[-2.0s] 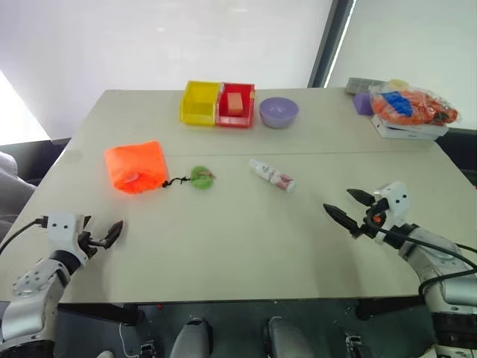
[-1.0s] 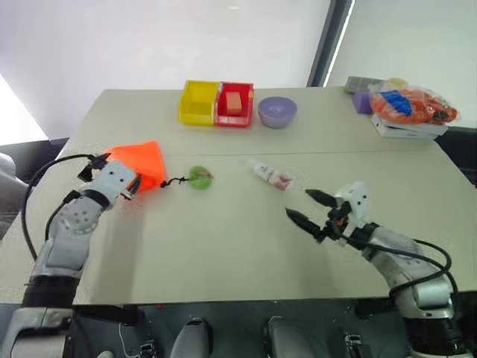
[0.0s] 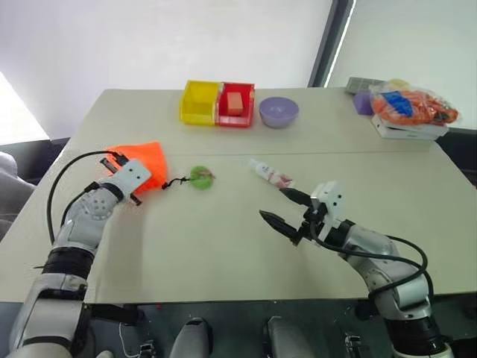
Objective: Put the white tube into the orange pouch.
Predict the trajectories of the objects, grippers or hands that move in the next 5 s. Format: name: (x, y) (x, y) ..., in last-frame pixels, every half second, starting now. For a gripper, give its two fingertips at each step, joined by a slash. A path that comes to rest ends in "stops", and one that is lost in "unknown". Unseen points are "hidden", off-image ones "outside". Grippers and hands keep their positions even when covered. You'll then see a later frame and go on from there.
orange drawstring pouch: (138, 169) (169, 175) (189, 186) (186, 198) (187, 201) (187, 201) (191, 200) stops
white tube with pink label: (272, 175) (272, 175) (272, 175) (272, 175) (273, 175) (273, 173) (263, 194) (247, 221) (231, 212) (216, 202) (206, 198)
green drawstring charm: (201, 177) (201, 177) (208, 181) (211, 182) (212, 183) (212, 183) (215, 183) (217, 183) (215, 183) stops
left gripper: (130, 171)/(135, 177) (175, 187)/(178, 191) (188, 177)/(191, 180) (182, 196)/(185, 198) (184, 200)/(187, 202) (185, 200)/(188, 201) (191, 198)/(194, 200) (198, 197)/(201, 199) (201, 198)/(204, 201) (205, 200)/(207, 202) (206, 204)/(208, 206)
right gripper: (259, 210)/(279, 189) (265, 205)/(286, 186) (270, 200)/(291, 181) (278, 191)/(301, 177) (275, 189)/(295, 177) (277, 188)/(291, 179) (272, 211)/(285, 200) (260, 241)/(272, 227) (243, 228)/(253, 216) (226, 215)/(234, 204) (214, 209)/(222, 198)

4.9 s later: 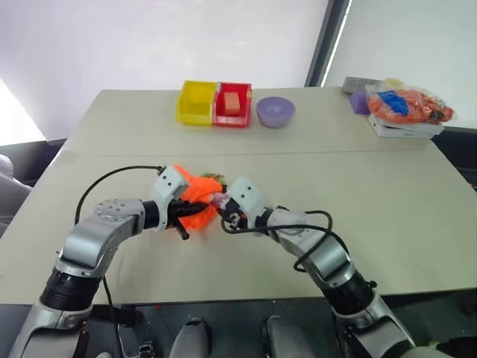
orange drawstring pouch: (195, 198) (195, 202) (187, 206) (181, 207) (181, 207) (183, 205) (187, 206) stops
white tube with pink label: (206, 197) (202, 202) (193, 209) (188, 212) (188, 211) (189, 209) (193, 209) stops
green drawstring charm: (212, 184) (212, 184) (211, 185) (210, 185) (210, 185) (231, 177) (261, 163) (257, 159) (252, 155) (249, 152) (249, 152)
left gripper: (206, 203)/(209, 205) (205, 207)/(208, 209) (193, 221)/(196, 224) (183, 224)/(189, 229) (175, 215)/(187, 226) (169, 193)/(186, 207) (178, 178)/(195, 193) (198, 187)/(209, 199) (218, 195)/(224, 206) (229, 200)/(232, 212) (229, 201)/(232, 212)
right gripper: (215, 208)/(222, 198) (209, 215)/(222, 199) (220, 204)/(239, 186) (224, 192)/(243, 178) (217, 191)/(227, 179) (236, 182)/(238, 178) (271, 167)/(273, 164) (267, 162)/(269, 159) (263, 157)/(266, 155) (260, 154)/(264, 152) (260, 154)/(264, 152)

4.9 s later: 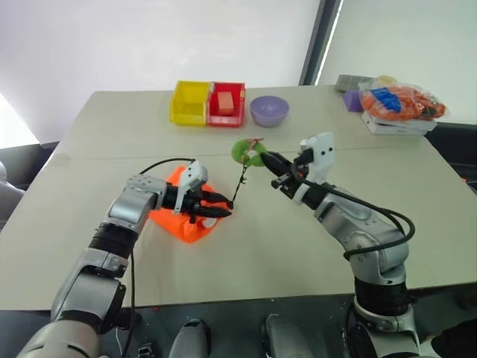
green drawstring charm: (249, 152) (249, 152) (248, 152) (249, 151) (252, 149) (260, 149) (258, 150) (247, 153) (242, 154) (240, 154) (238, 155)
left gripper: (229, 201)/(232, 213) (229, 204)/(231, 207) (225, 204)/(228, 214) (220, 197)/(225, 209) (214, 186)/(221, 197) (218, 181)/(229, 196) (221, 179)/(238, 203) (224, 184)/(246, 208) (229, 194)/(245, 210) (233, 194)/(245, 205) (234, 192)/(247, 203)
right gripper: (260, 154)/(264, 152) (259, 154)/(263, 152) (259, 154)/(263, 152) (260, 153)/(263, 151) (262, 151)/(265, 149) (270, 152)/(273, 150) (267, 153)/(271, 151) (257, 156)/(261, 154) (252, 156)/(256, 155) stops

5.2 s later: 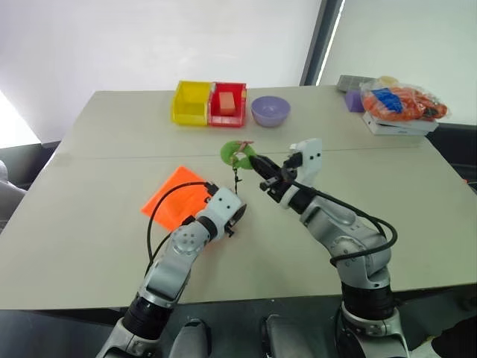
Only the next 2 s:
green drawstring charm: (238, 155) (236, 156) (243, 157) (265, 157) (282, 157)
left gripper: (234, 193)/(247, 204) (238, 197)/(245, 202) (235, 202)/(239, 205) (222, 210)/(227, 215) (212, 217)/(217, 222)
right gripper: (249, 157)/(253, 155) (247, 158)/(251, 156) (254, 158)/(258, 156) (275, 156)/(278, 154) (292, 156)/(294, 153)

